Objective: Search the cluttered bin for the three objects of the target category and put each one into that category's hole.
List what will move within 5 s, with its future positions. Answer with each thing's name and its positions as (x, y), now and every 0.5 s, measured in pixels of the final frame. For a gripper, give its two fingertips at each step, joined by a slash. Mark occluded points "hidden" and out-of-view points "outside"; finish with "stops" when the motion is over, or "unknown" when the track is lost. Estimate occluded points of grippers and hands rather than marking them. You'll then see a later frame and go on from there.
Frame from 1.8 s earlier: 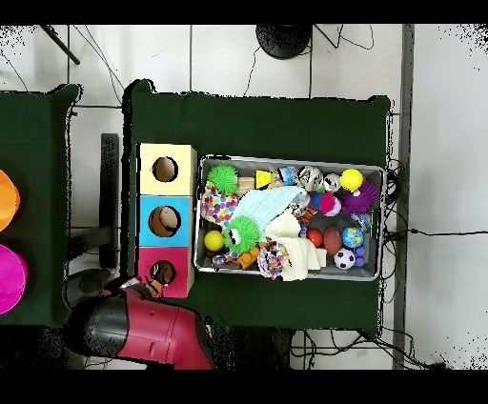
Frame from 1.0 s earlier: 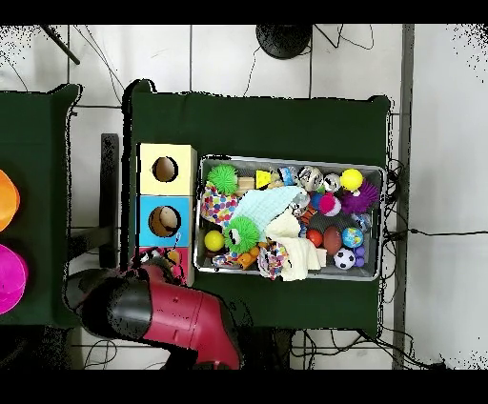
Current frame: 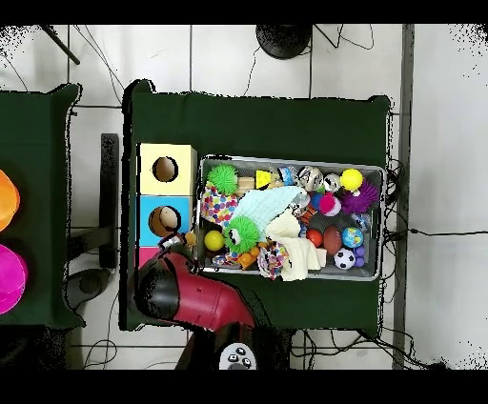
striped bee toy: (185, 243) (185, 244) (170, 260) (169, 271) (172, 277) (174, 276) (172, 275) (160, 278) (148, 283) (144, 284) (144, 285)
gripper: (189, 239)/(191, 243) (187, 241)/(190, 244) (172, 260)/(175, 263) (172, 270)/(175, 273) (176, 278)/(178, 281) (178, 274)/(181, 277) (174, 274)/(176, 277) (162, 274)/(164, 277) (146, 282)/(149, 285) stops

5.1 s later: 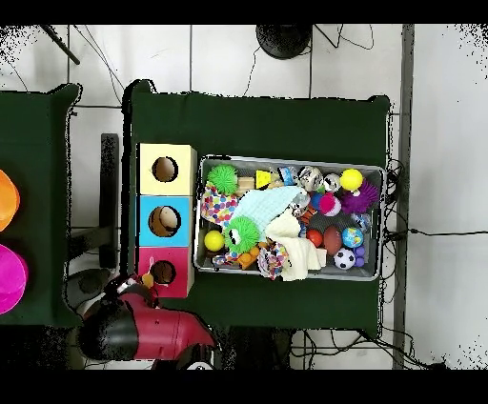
striped bee toy: (144, 285) (149, 287) (168, 284) (172, 282) (172, 280) (172, 280) (169, 280) (164, 280) (162, 280) stops
gripper: (147, 281)/(150, 284) (153, 283)/(156, 286) (171, 280)/(173, 283) (174, 279)/(177, 282) (174, 279)/(177, 282) (173, 279)/(176, 282) (169, 280)/(172, 283) (163, 280)/(165, 283) stops

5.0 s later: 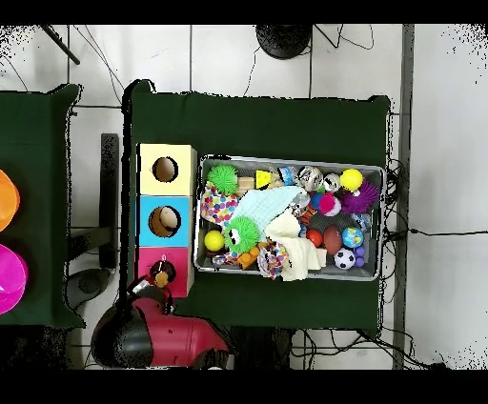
striped bee toy: (159, 281) (168, 274) (169, 274) (169, 273) (167, 273) (166, 273) stops
gripper: (161, 279)/(164, 282) (170, 272)/(173, 274) (172, 262)/(178, 269) (168, 266)/(174, 274) (163, 267)/(171, 275) (164, 267)/(172, 276) (165, 267)/(174, 277) (162, 268)/(170, 277) (164, 269)/(173, 279) (163, 268)/(172, 278) (168, 281)/(168, 281)

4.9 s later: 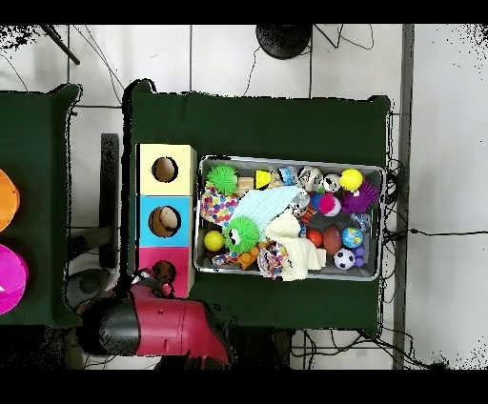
gripper: (166, 279)/(166, 279) (172, 290)/(172, 290) (207, 282)/(207, 282) (266, 278)/(266, 278) (293, 280)/(293, 280) (286, 281)/(286, 281) (277, 275)/(277, 275) (270, 268)/(270, 268) (268, 252)/(268, 252) (267, 235)/(267, 235) (272, 211)/(272, 211)

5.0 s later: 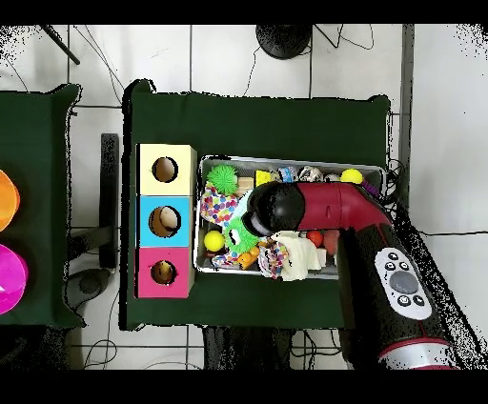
light blue cloth: (263, 208) (263, 208) (263, 208) (263, 208) (263, 208) (262, 208) (262, 207) (261, 207) (262, 207) (264, 210) (269, 218)
gripper: (272, 212)/(272, 212) (271, 204)/(271, 204) (263, 198)/(263, 198) (255, 195)/(255, 195) (257, 193)/(257, 193) (248, 190)/(258, 198) (249, 191)/(260, 200) (255, 191)/(259, 194) (260, 192)/(260, 192) (265, 197)/(265, 197) (278, 221)/(278, 221)

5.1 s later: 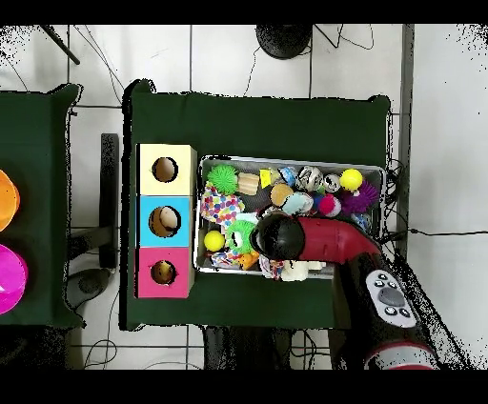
light blue cloth: (271, 220) (271, 233) (271, 233) (271, 233) (269, 232) (261, 226) (264, 221) (274, 218) (280, 217) stops
pink and blue pompom ball: hidden (273, 219) (273, 219) (272, 219) (267, 214) (264, 211) (265, 209) (267, 207) (271, 205) stops
gripper: (278, 221)/(278, 221) (275, 239)/(275, 239) (274, 242)/(274, 242) (271, 246)/(271, 246) (266, 240)/(275, 252) (265, 227)/(276, 237) (280, 207)/(291, 216) (300, 207)/(310, 217) (310, 205)/(320, 215) stops

